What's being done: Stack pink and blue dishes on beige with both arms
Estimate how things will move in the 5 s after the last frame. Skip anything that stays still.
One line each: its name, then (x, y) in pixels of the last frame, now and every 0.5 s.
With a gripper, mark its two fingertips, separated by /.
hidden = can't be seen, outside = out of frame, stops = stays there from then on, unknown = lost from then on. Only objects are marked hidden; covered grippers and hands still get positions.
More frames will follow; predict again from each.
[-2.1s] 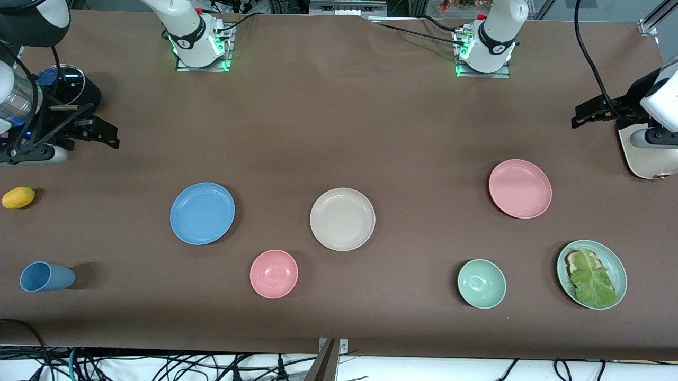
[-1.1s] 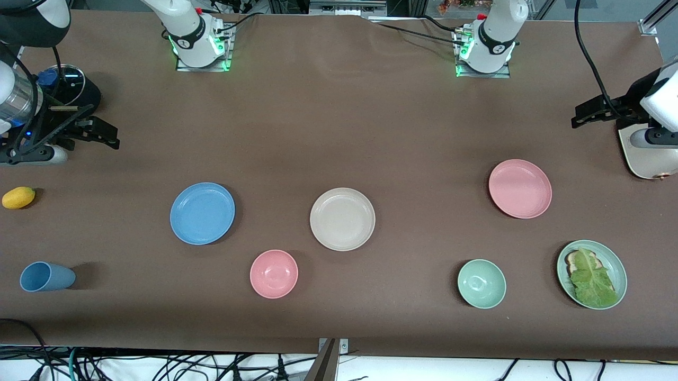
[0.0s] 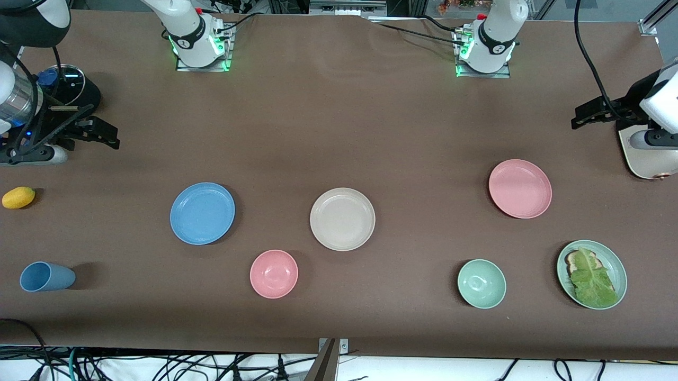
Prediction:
robot's left gripper: (573, 124)/(615, 125) (560, 139)/(599, 140) (545, 155)/(580, 155) (550, 185)/(583, 184) (562, 195)/(590, 198) (556, 200)/(579, 205) (557, 200)/(580, 208) (547, 196)/(567, 202) (543, 192)/(562, 196) (540, 187)/(559, 191) (535, 189)/(555, 192)
robot's right gripper: (75, 147)/(116, 146) (75, 147)/(116, 146) (75, 147)/(116, 146) (75, 147)/(116, 146) (75, 147)/(116, 146) (75, 147)/(116, 146) (75, 147)/(116, 146) (73, 148)/(113, 147) (67, 158)/(107, 158) (92, 182)/(128, 182) (110, 196)/(145, 196)

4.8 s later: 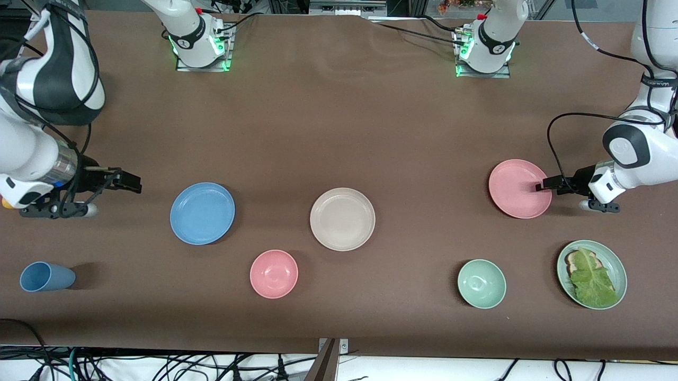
pink plate: (520, 188) (520, 188) (512, 189) (505, 191) (476, 200) (430, 212) (386, 221) (352, 226) (345, 226) (345, 224) (342, 220)
robot's left gripper: (537, 189)/(557, 192) (529, 189)/(546, 194) (534, 192)/(537, 193) (533, 191)/(534, 191) (507, 201)/(508, 202) (451, 215)/(453, 215) (405, 221)/(407, 221) (380, 222)/(382, 222) (371, 221)/(373, 221) (372, 218)/(374, 217) (368, 214)/(373, 214)
robot's right gripper: (103, 190)/(139, 190) (125, 209)/(158, 208) (151, 206)/(180, 206) (161, 202)/(188, 201) (169, 208)/(187, 207) (174, 209)/(182, 209) (175, 211)/(178, 211) (171, 212)/(172, 212) (160, 215)/(161, 215) (163, 216)/(164, 216) (169, 214)/(171, 214)

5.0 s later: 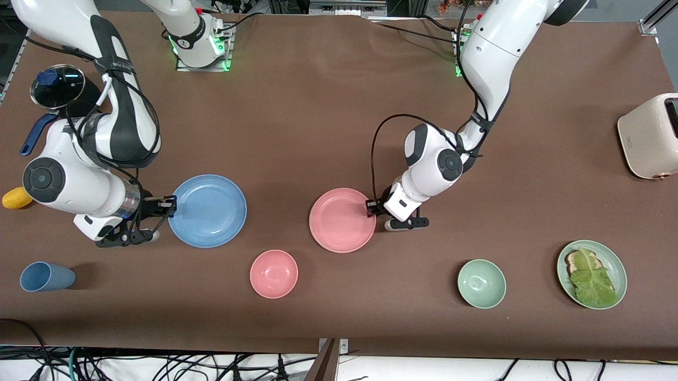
blue plate: (208, 211) (229, 212) (268, 213) (323, 219) (330, 219) (336, 219) stops
robot's left gripper: (368, 214)/(373, 214) (371, 211)/(392, 210) (419, 199)/(450, 199) (480, 204)/(512, 207) (537, 201)/(571, 203) (561, 183)/(598, 185) (573, 158)/(612, 160) (571, 141)/(609, 144) (568, 136)/(608, 140) (563, 131)/(603, 133) (567, 120)/(607, 121)
robot's right gripper: (169, 214)/(171, 214) (187, 214)/(188, 214) (229, 210)/(230, 210) (288, 210)/(289, 210) (303, 210)/(304, 210) (308, 208)/(309, 208) (302, 206)/(316, 210) (251, 216)/(282, 222) (179, 196)/(214, 201) (126, 160)/(164, 161) (91, 131)/(131, 131)

